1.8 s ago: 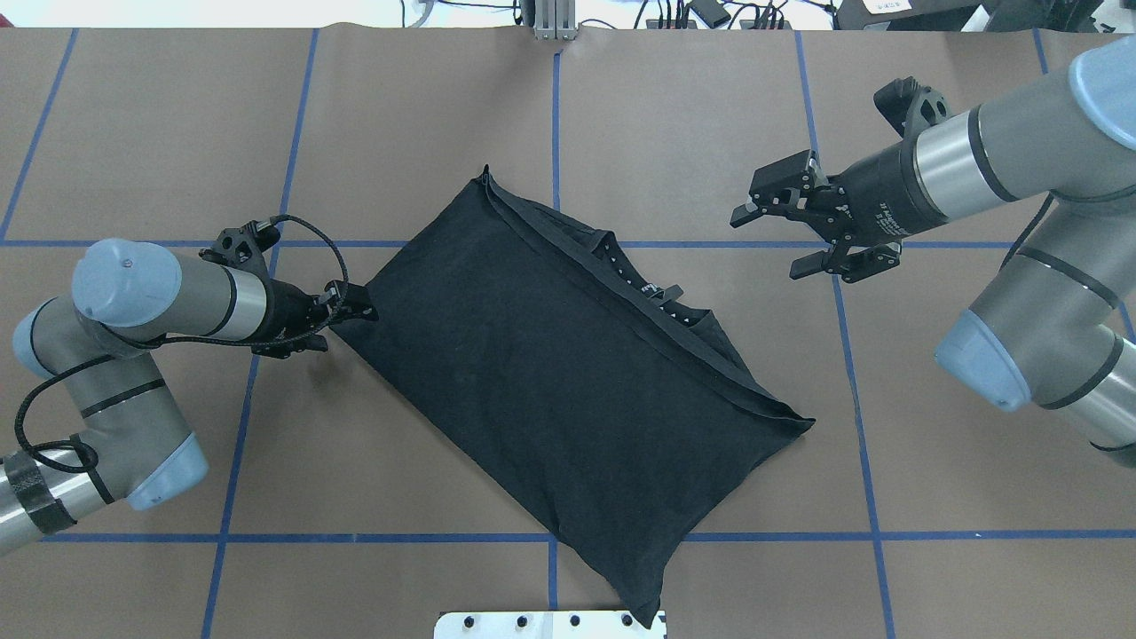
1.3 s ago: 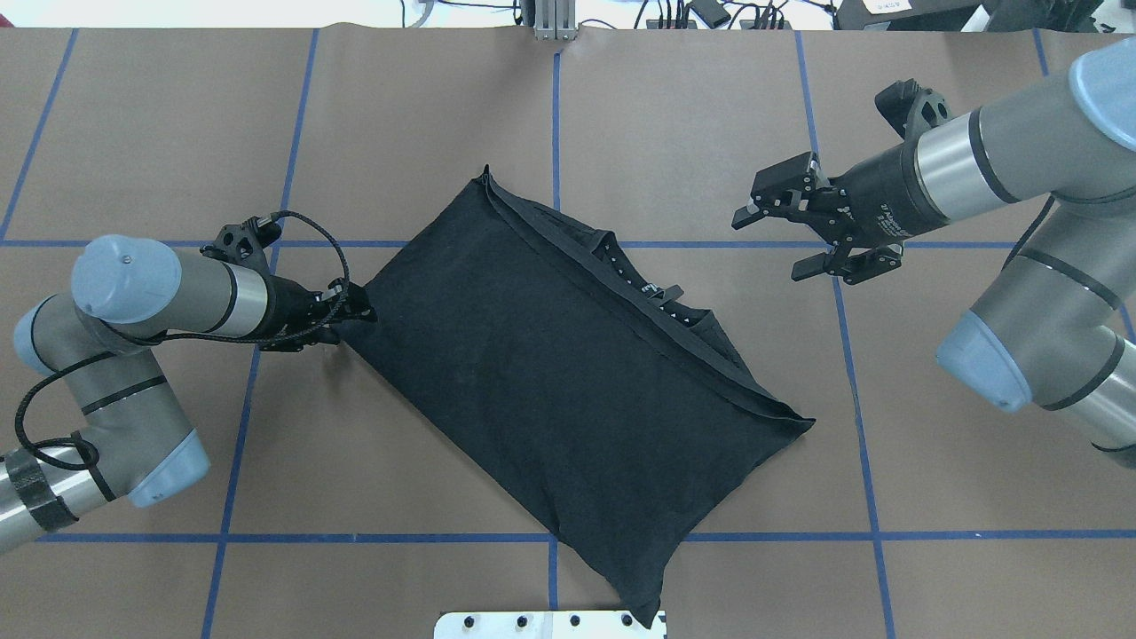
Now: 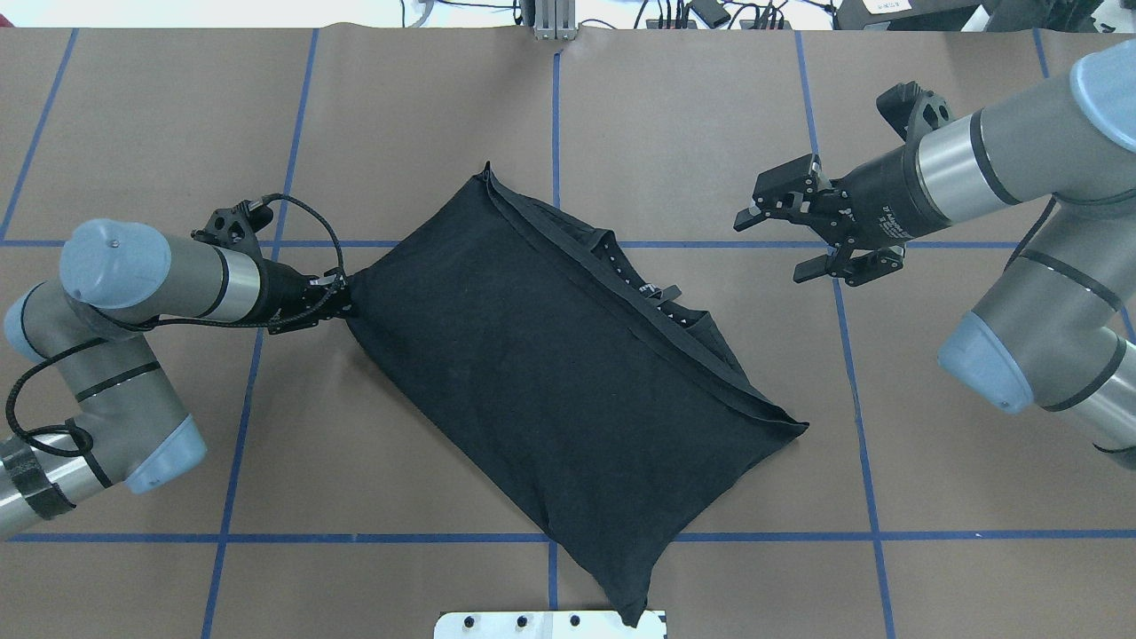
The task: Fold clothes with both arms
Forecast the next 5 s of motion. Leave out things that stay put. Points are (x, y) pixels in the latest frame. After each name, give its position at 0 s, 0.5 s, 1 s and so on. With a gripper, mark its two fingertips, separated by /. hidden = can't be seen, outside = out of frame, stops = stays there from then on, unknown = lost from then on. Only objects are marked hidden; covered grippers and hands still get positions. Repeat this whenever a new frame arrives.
black T-shirt: (563, 369) (546, 356) (538, 330) (544, 308) (545, 303) stops
robot's left gripper: (354, 312)/(356, 311) (354, 261)/(356, 260) (395, 186)/(396, 184) (432, 138)/(434, 137) (461, 114)/(463, 112) (469, 110)/(471, 109) (475, 108)/(476, 107) (472, 108)/(481, 101) (413, 70)/(458, 43) (372, 70)/(425, 42) (356, 97)/(408, 70)
robot's right gripper: (738, 226)/(792, 273) (738, 226)/(792, 273) (738, 227)/(792, 274) (740, 227)/(794, 274) (742, 231)/(797, 278) (746, 230)/(800, 277) (749, 226)/(803, 274) (753, 223)/(807, 271) (753, 222)/(808, 270) (741, 224)/(796, 270) (688, 248)/(747, 281)

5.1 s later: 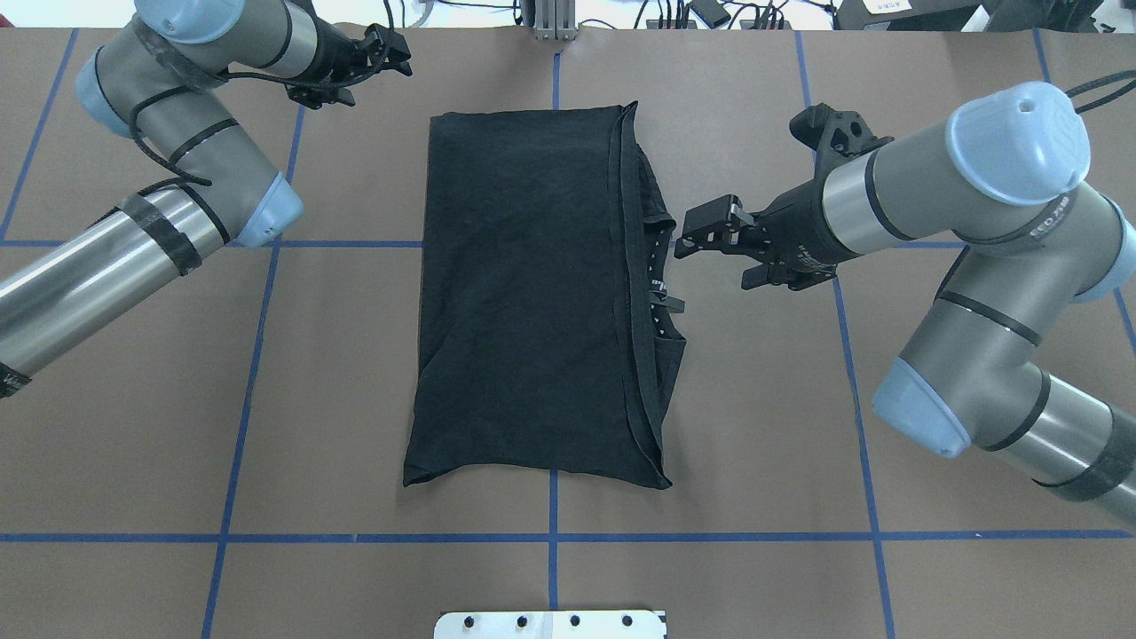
robot's left gripper: (355, 98)/(407, 71) (340, 110)/(392, 83) (328, 118)/(380, 93) stops
robot's right gripper: (679, 252)/(740, 281) (646, 295)/(715, 306) (614, 376)/(688, 367) (608, 440)/(677, 417) (618, 452)/(683, 425) (626, 457)/(689, 430) (632, 455)/(694, 429) (641, 445)/(704, 420) (658, 431)/(720, 406) (685, 421)/(748, 397) (677, 400)/(743, 377)

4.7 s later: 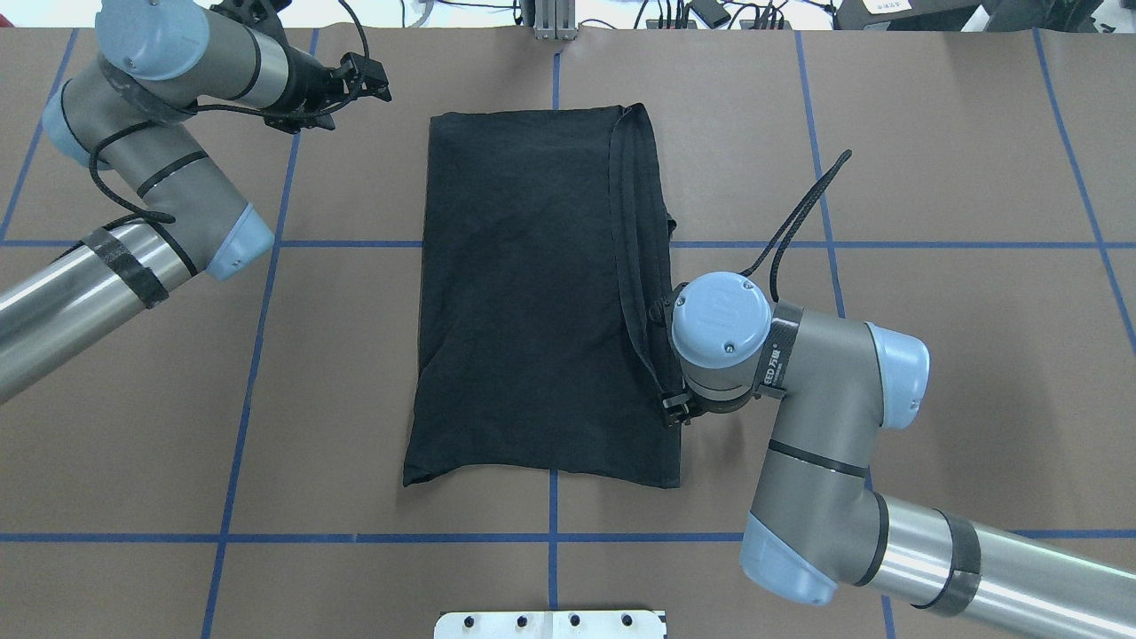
robot's right gripper: (688, 418)/(751, 393) (665, 391)/(731, 369) (605, 349)/(669, 327) (612, 317)/(673, 299) (622, 323)/(683, 305) (622, 339)/(683, 321) (639, 331)/(700, 313) (673, 314)/(734, 297) (699, 289)/(763, 274) (642, 267)/(707, 251) (611, 276)/(670, 258)

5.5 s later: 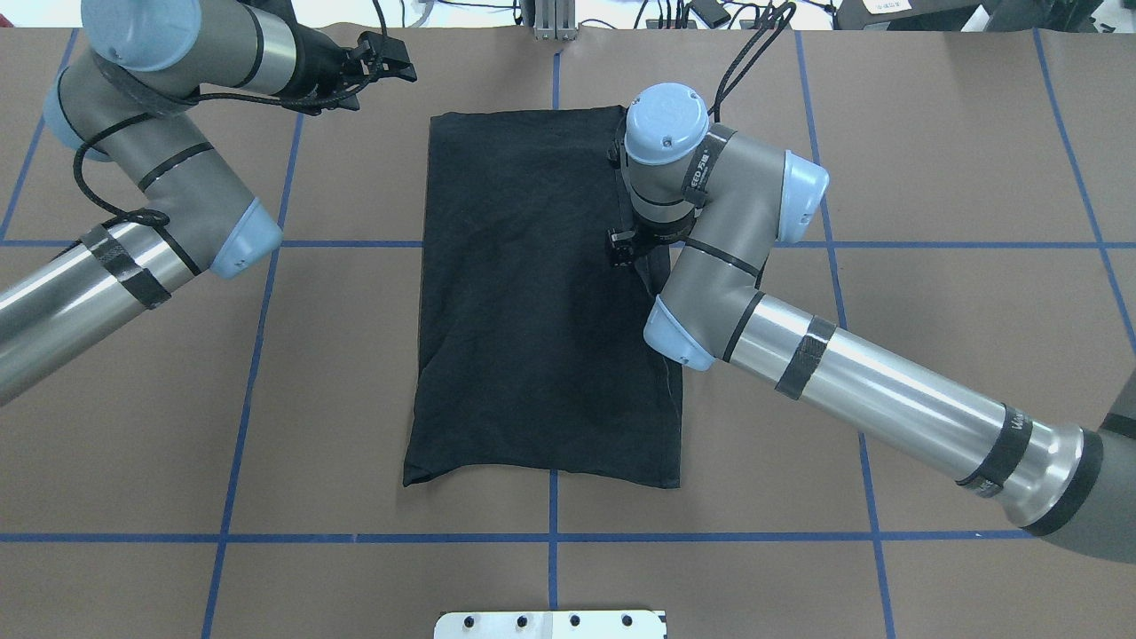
robot's left gripper: (359, 102)/(412, 76) (363, 100)/(416, 74) (367, 98)/(419, 71) (372, 93)/(425, 66) (366, 127)/(418, 102) (345, 234)/(396, 212) (374, 383)/(426, 362) (398, 450)/(451, 431) (408, 475)/(461, 460) (428, 475)/(461, 465) (449, 465)/(451, 464)
robot's right gripper: (633, 268)/(691, 250) (647, 252)/(705, 236) (682, 242)/(740, 225) (674, 215)/(736, 204) (651, 238)/(717, 241) (647, 289)/(713, 302) (651, 307)/(714, 324) (650, 310)/(713, 327) (651, 310)/(713, 327) (651, 310)/(714, 327) (661, 329)/(723, 346)

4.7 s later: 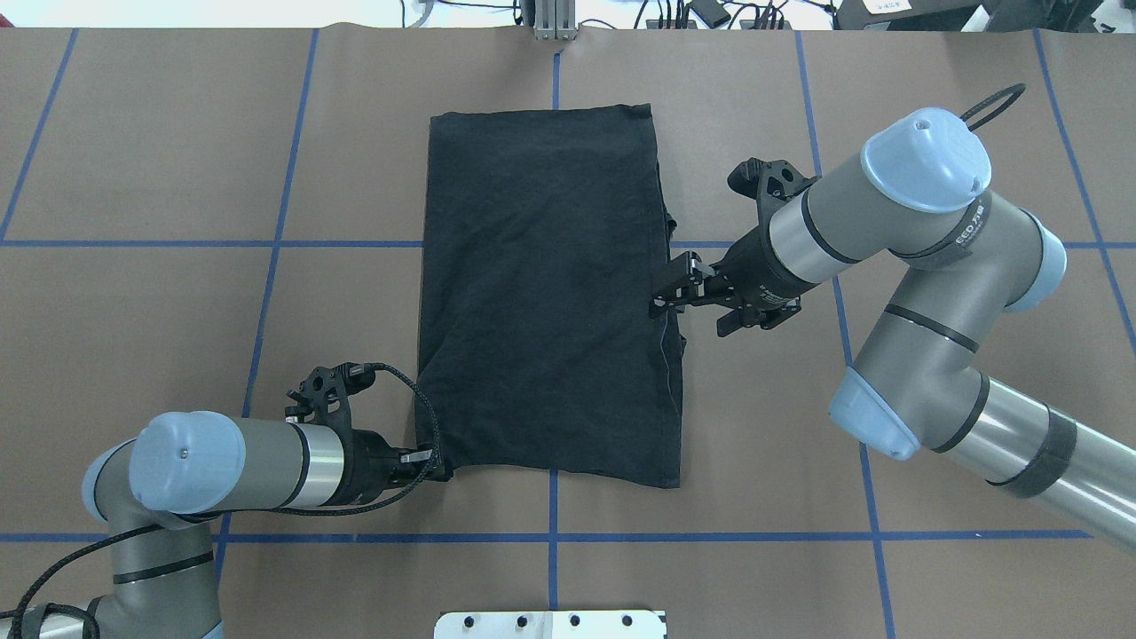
robot's right gripper: (653, 312)/(716, 329) (659, 351)/(721, 368) (633, 415)/(696, 437) (626, 451)/(689, 471) (634, 455)/(697, 475) (630, 455)/(691, 474) (634, 455)/(681, 470) (636, 457)/(678, 470) (648, 462)/(663, 466) (646, 461)/(646, 461) (643, 471)/(644, 471)

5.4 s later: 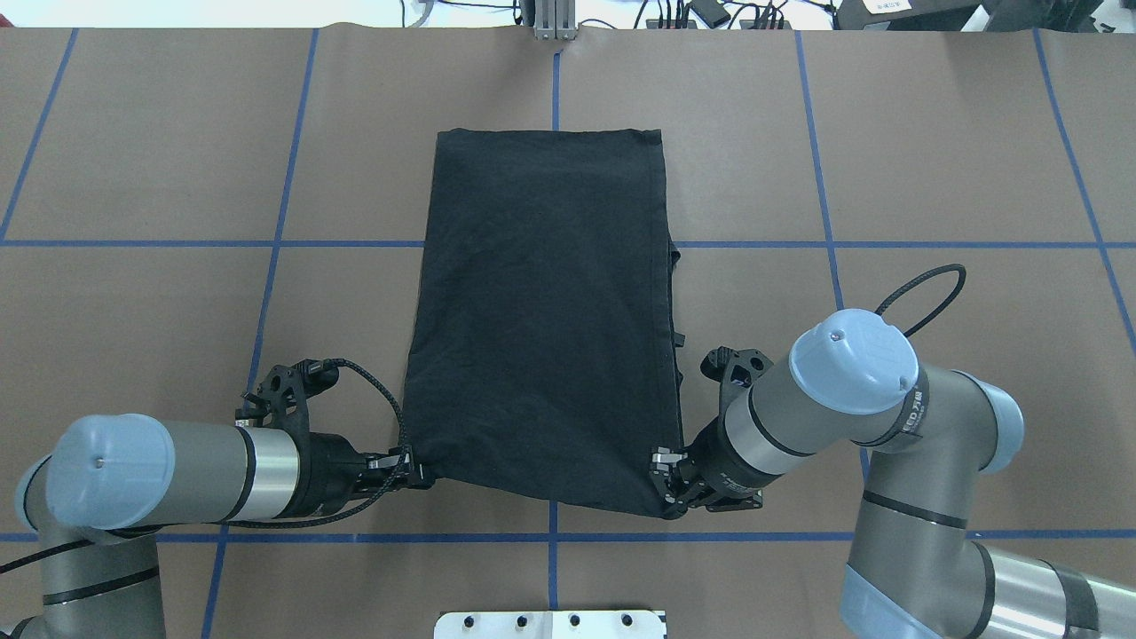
black T-shirt: (548, 321) (554, 346) (554, 335) (557, 298) (555, 271) (545, 254) (547, 247) (547, 237) stops
robot's left gripper: (430, 475)/(432, 474) (433, 508)/(435, 508) (439, 479)/(440, 478) (433, 328)/(434, 326) (461, 225)/(463, 224) (438, 176)/(439, 175) (448, 158)/(450, 157) (446, 148)/(448, 147) (462, 136)/(463, 135) (448, 133)/(471, 115) (415, 121)/(459, 83)
robot's right gripper: (666, 506)/(666, 506) (687, 536)/(687, 536) (689, 473)/(689, 474) (691, 354)/(692, 354) (692, 257)/(693, 257) (666, 199)/(667, 200) (677, 176)/(678, 176) (673, 164)/(673, 164) (671, 159)/(671, 159) (674, 147)/(685, 155) (655, 124)/(706, 160)

